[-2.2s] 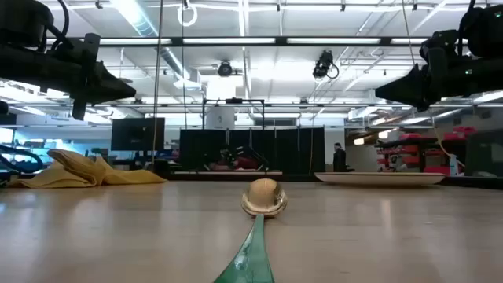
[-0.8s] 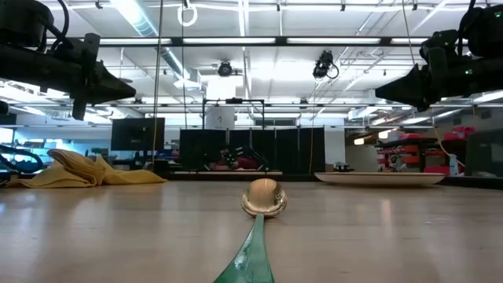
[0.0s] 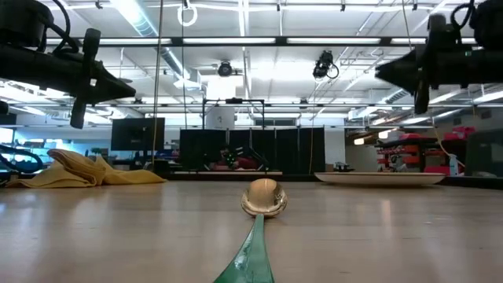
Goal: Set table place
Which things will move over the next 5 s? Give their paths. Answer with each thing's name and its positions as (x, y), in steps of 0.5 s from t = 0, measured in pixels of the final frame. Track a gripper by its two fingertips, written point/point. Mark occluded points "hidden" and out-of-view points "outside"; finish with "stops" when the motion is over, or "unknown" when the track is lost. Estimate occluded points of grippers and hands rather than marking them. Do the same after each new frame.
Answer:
robot's right gripper: (375, 69)/(375, 75) outside outside (364, 88)/(369, 89) (372, 138)/(378, 138) (381, 157)/(387, 157) (372, 164)/(378, 165) (374, 166)/(375, 166) (379, 167)/(379, 167) (385, 167)/(386, 167) (387, 166)/(387, 166)

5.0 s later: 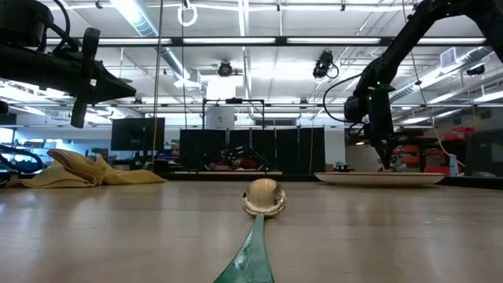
cream plate: (380, 178) (380, 178) (379, 178) (379, 178) (378, 179) (376, 179) (358, 180) (332, 181) (312, 182) (292, 182) (292, 182)
robot's right gripper: (387, 166)/(387, 166) (389, 166)/(389, 166) (391, 171)/(391, 171) (379, 172)/(380, 172) (372, 172)/(372, 172) (381, 182)/(381, 182) (362, 183)/(362, 183) (323, 185)/(323, 185) (297, 182)/(297, 182) (271, 155)/(272, 155) outside/(259, 1)

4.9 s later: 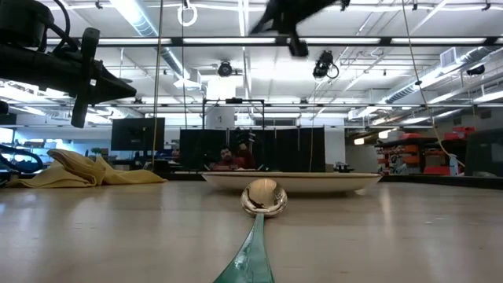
robot's right gripper: (250, 34)/(250, 35) outside outside outside outside outside outside outside outside outside outside

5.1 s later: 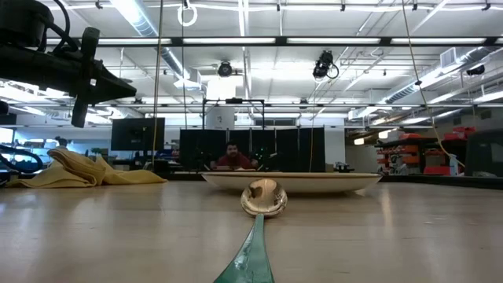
red patterned bowl: hidden hidden (281, 119) (281, 126) (281, 139) (284, 151) (288, 159) (289, 163) stops
robot's right gripper: outside (278, 14)/(279, 15) (298, 103)/(299, 103) (319, 141)/(320, 141) (313, 145)/(314, 146) (314, 156)/(315, 156) (318, 156)/(320, 156) (318, 163)/(320, 163) (317, 162)/(321, 163) stops

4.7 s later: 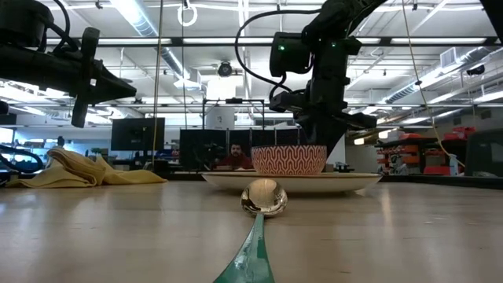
robot's left gripper: (135, 94)/(136, 91) (135, 94)/(136, 91) (135, 94)/(136, 91) (135, 94)/(136, 91) (135, 94)/(136, 91) (135, 94)/(136, 91) (135, 94)/(136, 92) (136, 93)/(136, 89) (138, 75)/(138, 72) outside outside
robot's right gripper: (316, 162)/(322, 163) (314, 161)/(324, 163) (314, 161)/(324, 163) (313, 153)/(325, 156) (325, 52)/(333, 61) outside outside outside outside outside outside

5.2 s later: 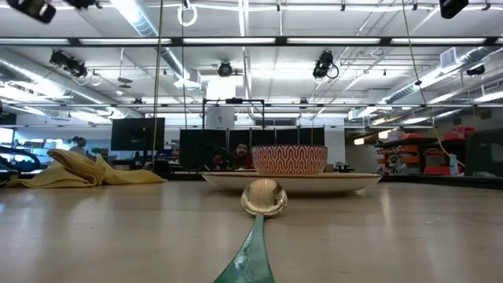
robot's left gripper: outside (71, 58)/(75, 54) outside outside outside outside outside outside outside outside (161, 20)/(165, 19)

